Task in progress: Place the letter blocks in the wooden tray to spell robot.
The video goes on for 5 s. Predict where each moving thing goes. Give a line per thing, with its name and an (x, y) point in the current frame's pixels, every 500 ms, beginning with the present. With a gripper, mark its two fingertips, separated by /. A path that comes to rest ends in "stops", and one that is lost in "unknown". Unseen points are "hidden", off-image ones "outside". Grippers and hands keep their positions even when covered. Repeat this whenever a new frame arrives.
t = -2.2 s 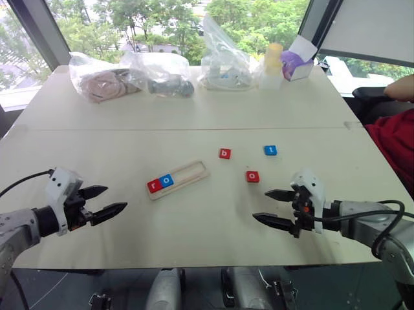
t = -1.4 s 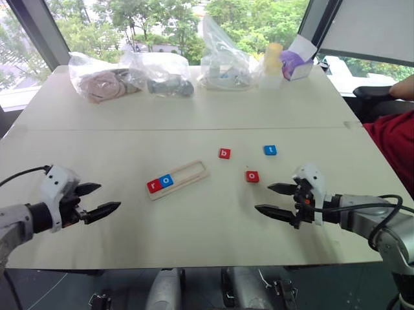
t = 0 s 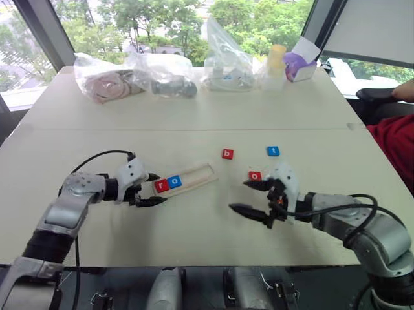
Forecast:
wooden tray: (185, 181) (194, 191) (192, 193) (188, 193) stops
red letter r block: (162, 186) (170, 190) (168, 191) (164, 192) stops
blue letter o block: (174, 182) (183, 189) (181, 190) (177, 191) stops
red letter b block: (228, 154) (226, 154) (222, 154) (217, 153) (215, 153) (213, 153) (212, 153) (212, 153) (224, 147) (256, 162) (267, 188)
red letter o block: (255, 177) (254, 177) (249, 176) (245, 175) (243, 175) (241, 174) (240, 174) hidden hidden (244, 174) (242, 174)
blue letter t block: (273, 151) (271, 150) (266, 149) (263, 148) hidden hidden hidden (257, 147) (256, 147) (258, 147) (259, 147)
left gripper: (160, 177)/(168, 199) (171, 180)/(171, 204) (163, 182)/(162, 209) (141, 159)/(152, 184) (143, 153)/(156, 177) (150, 153)/(164, 177) (155, 152)/(170, 176) (155, 152)/(171, 175) (161, 155)/(175, 178) (182, 160)/(193, 187) (192, 163)/(200, 191)
right gripper: (243, 183)/(228, 205) (260, 180)/(243, 198) (258, 172)/(240, 186) (229, 145)/(213, 163) (226, 136)/(210, 152) (230, 131)/(215, 146) (225, 135)/(210, 150) (213, 147)/(199, 159) (226, 144)/(217, 150) (259, 158)/(249, 163) (273, 176)/(254, 181)

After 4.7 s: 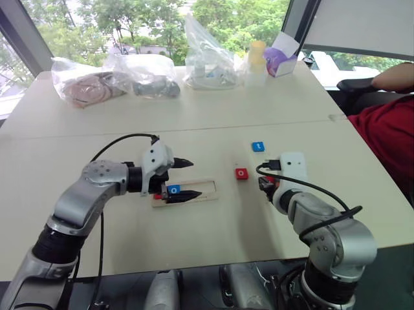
red letter b block: (268, 181) (266, 190) (269, 190) (270, 190) (248, 177) (218, 181) (191, 188) stops
left gripper: (193, 164)/(202, 192) (187, 164)/(194, 192) (166, 172)/(170, 202) (150, 173)/(157, 202) (142, 177)/(149, 206) (137, 179)/(145, 207) (134, 181)/(143, 207) (135, 179)/(145, 206) (138, 176)/(149, 202) (157, 163)/(168, 191) (166, 166)/(173, 193)
right gripper: (270, 177)/(260, 181) (275, 176)/(255, 185) (280, 180)/(268, 203) (272, 181)/(265, 206) (249, 171)/(245, 186) (219, 174)/(216, 188) (192, 180)/(190, 194) (190, 181)/(188, 195) (195, 158)/(190, 180) (249, 143)/(229, 156) (249, 160)/(232, 174)

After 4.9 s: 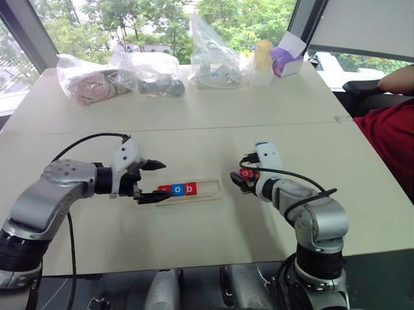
red letter o block: (246, 174) (245, 170) (257, 183) (260, 187) (260, 187) (259, 189) (229, 182) (206, 183) (203, 186) stops
left gripper: (166, 166)/(173, 193) (166, 168)/(173, 194) (169, 168)/(178, 195) (167, 171)/(174, 198) (163, 177)/(168, 206) (162, 181)/(167, 211) (155, 184)/(161, 213) (154, 183)/(161, 211) (157, 179)/(165, 207) stops
right gripper: (249, 158)/(230, 174) (249, 165)/(238, 173) (261, 179)/(250, 186) (274, 160)/(254, 171) (266, 166)/(259, 189) (259, 179)/(259, 199) (228, 176)/(227, 190) (205, 176)/(204, 191) (201, 178)/(200, 196) (198, 173)/(198, 198) (197, 176)/(196, 204)

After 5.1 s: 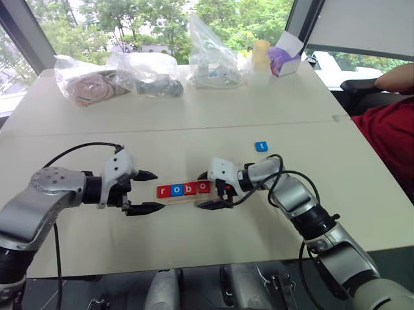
blue letter t block: (261, 147) hidden (261, 147) (256, 147) (256, 153) (261, 166) (265, 178) (267, 182) (268, 184) (243, 180) (221, 182)
left gripper: (158, 178)/(166, 205) (166, 170)/(175, 199) (183, 146)/(194, 173) (190, 143)/(201, 170) (191, 150)/(202, 178) (186, 160)/(194, 190) (181, 171)/(187, 201) (168, 179)/(174, 208) (158, 180)/(164, 210) (158, 178)/(164, 207) (161, 179)/(167, 208)
right gripper: (197, 178)/(196, 206) (221, 136)/(208, 158) (257, 136)/(240, 148) (260, 141)/(247, 151) (258, 145)/(247, 156) (257, 148)/(245, 163) (257, 150)/(242, 170) (260, 161)/(250, 185) (262, 174)/(258, 191) (237, 173)/(236, 187) (215, 175)/(214, 189)

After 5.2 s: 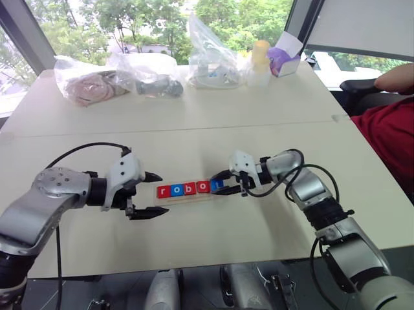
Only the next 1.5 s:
right gripper: (211, 178)/(210, 193) (208, 180)/(208, 194) (205, 174)/(206, 191) (202, 166)/(204, 187)

